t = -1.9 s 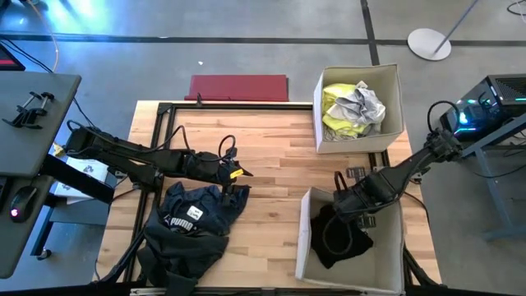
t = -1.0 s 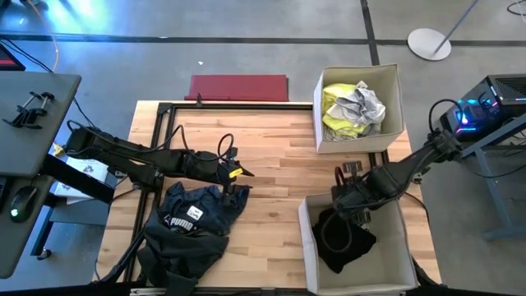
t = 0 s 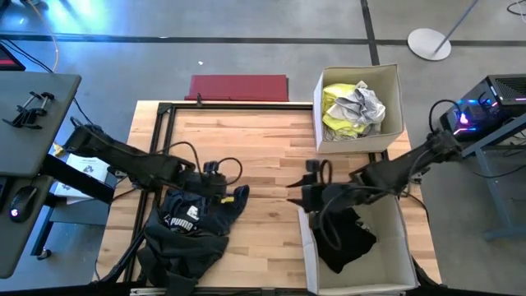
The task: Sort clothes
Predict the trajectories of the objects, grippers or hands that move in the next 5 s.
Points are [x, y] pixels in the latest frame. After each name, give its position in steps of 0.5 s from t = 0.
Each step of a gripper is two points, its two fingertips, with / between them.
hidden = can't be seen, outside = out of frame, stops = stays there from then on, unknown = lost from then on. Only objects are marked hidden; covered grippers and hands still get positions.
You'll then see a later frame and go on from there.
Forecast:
navy Puma underwear: [203, 209] [207, 206] [213, 200] [229, 185] [253, 173] [304, 184] [364, 225] [348, 231] [345, 230] stops
robot's left gripper: [225, 189]/[224, 198] [225, 193]/[225, 199] [236, 174]/[236, 174] [245, 170]/[245, 170] [245, 172]/[245, 174] [218, 173]/[219, 178] [219, 175]/[220, 181] [223, 176]/[225, 182] [224, 176]/[225, 182] [221, 177]/[222, 182] [220, 197]/[220, 204]
robot's right gripper: [288, 199]/[288, 189] [280, 202]/[279, 191] [270, 196]/[270, 185] [247, 186]/[246, 170] [247, 158]/[247, 157] [307, 184]/[307, 184] [358, 210]/[358, 210] [341, 229]/[341, 229] [348, 232]/[350, 229] [348, 222]/[350, 216] [324, 211]/[326, 201]

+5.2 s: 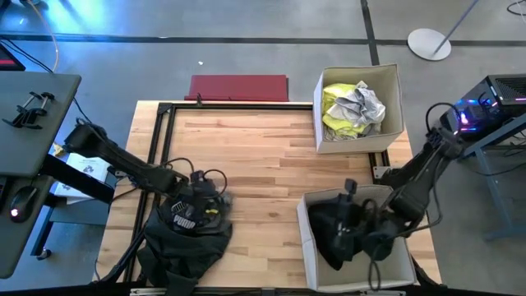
gray Puma underwear: [201, 214] [215, 207] [244, 185] [275, 162] [310, 138] [345, 115] [378, 102] [348, 208] [337, 238] [342, 245] [344, 246]
small black garment with white tag: hidden [215, 220] [237, 204] [250, 194] stops
robot's left gripper: [213, 195]/[213, 203] [231, 194]/[231, 195] [254, 169]/[254, 169] [255, 163]/[255, 163] [241, 150]/[242, 154] [230, 156]/[232, 162] [230, 154]/[233, 160] [231, 154]/[233, 161] [231, 154]/[234, 160] [232, 155]/[234, 161] [239, 169]/[240, 176]
robot's right gripper: [315, 211]/[317, 202] [298, 206]/[301, 198] [279, 187]/[283, 177] [252, 179]/[255, 164] [267, 154]/[267, 153] [352, 95]/[352, 95] [380, 84]/[380, 83] [353, 226]/[353, 226] [341, 224]/[341, 223] [346, 231]/[347, 221] [347, 215]/[353, 204]

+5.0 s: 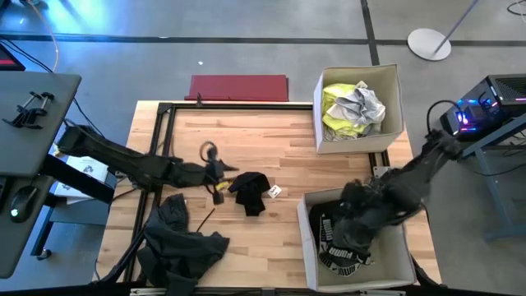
small black garment with white tag: [251, 192] [255, 191] [258, 189] [258, 189] [252, 189] [257, 187] [277, 183] [299, 197] [322, 212] [336, 219] [337, 217]
robot's left gripper: [239, 169]/[240, 176] [251, 178]/[253, 187] [257, 188]/[257, 189] [253, 179]/[253, 179] [252, 182]/[252, 182] [253, 182]/[252, 189] [253, 182]/[250, 195] [252, 180]/[251, 193] [252, 180]/[251, 192] [253, 178]/[251, 191] [248, 170]/[249, 182]
robot's right gripper: [347, 215]/[353, 204] [324, 218]/[327, 205] [309, 213]/[314, 201] [280, 207]/[281, 194] [250, 208]/[250, 193] [251, 186]/[251, 186] [282, 177]/[282, 177] [360, 186]/[360, 186] [350, 217]/[350, 217] [329, 225]/[329, 225] [332, 223]/[334, 216]

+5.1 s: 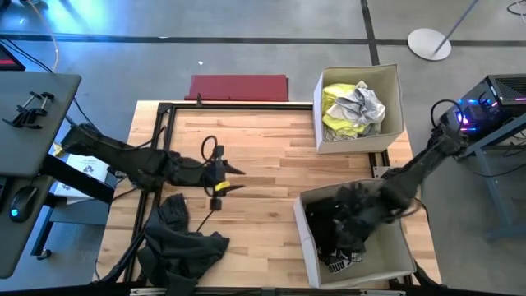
large charcoal shorts: [180, 246] [180, 246] [179, 246] [190, 239] [220, 221] [241, 206] [246, 196] [252, 186] [288, 144] [389, 191] [341, 238]
robot's left gripper: [246, 174]/[246, 184] [213, 201]/[212, 210] [198, 233]/[197, 244] [199, 231]/[199, 231] [241, 188]/[241, 188] [253, 161]/[253, 161] [260, 136]/[260, 136] [264, 149]/[264, 155] [214, 142]/[216, 156] [210, 144]/[213, 157] [210, 145]/[214, 158]
robot's right gripper: [333, 218]/[337, 211] [329, 191]/[334, 183] [318, 172]/[324, 165] [314, 179]/[320, 171] [292, 187]/[295, 177] [259, 187]/[258, 167] [249, 194]/[241, 175] [246, 165]/[246, 164] [316, 120]/[316, 119] [425, 156]/[423, 154] [350, 204]/[350, 203]

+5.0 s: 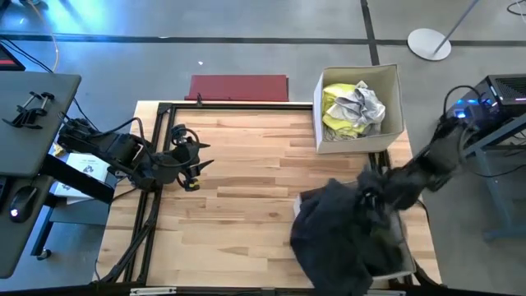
fabric bin for dark clothes: [353, 234] [353, 225] [353, 216] [353, 210] [353, 210] [353, 220] [354, 231] [355, 238] stops
small black garment with white tag: hidden [333, 210] [333, 202] [333, 197] [333, 197] [333, 206] [333, 216] [333, 222] stops
large charcoal shorts: [341, 238] [343, 242] [343, 234] [342, 226] [349, 224] [355, 233] [359, 245] [362, 252] stops
robot's left gripper: [210, 145]/[214, 158] [215, 145]/[218, 158] [217, 146]/[220, 159] [217, 147]/[220, 161] [217, 148]/[220, 161] [223, 154]/[225, 167] [230, 166]/[231, 179] stops
robot's right gripper: [350, 204]/[350, 203] [356, 241]/[357, 240] [361, 217]/[365, 214] [351, 203]/[355, 197] [341, 213]/[345, 206] [349, 223]/[354, 218] [360, 273]/[366, 268] [361, 255]/[365, 248] [338, 174]/[342, 166] [344, 141]/[347, 134] [340, 153]/[340, 152]

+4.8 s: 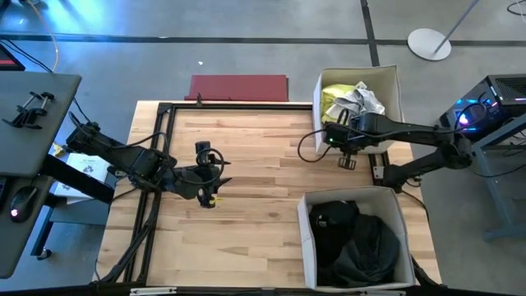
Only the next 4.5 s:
fabric bin for light clothes: [358, 110] [354, 118] [350, 127] [352, 119] [342, 118] [343, 119] [344, 121] [344, 123] stops
robot's left gripper: [230, 163]/[231, 176] [230, 163]/[231, 176] [229, 163]/[230, 176] [229, 163]/[230, 176] [229, 163]/[230, 176] [229, 163]/[230, 176] [235, 165]/[236, 178] [248, 172]/[249, 184] stops
robot's right gripper: [345, 147]/[345, 146] [338, 149]/[338, 148] [339, 143]/[340, 141] [344, 136]/[344, 136] [338, 127]/[338, 127] [333, 118]/[333, 118] [339, 123]/[339, 123] [340, 141]/[339, 136] [342, 150]/[343, 138] [333, 158]/[335, 149]

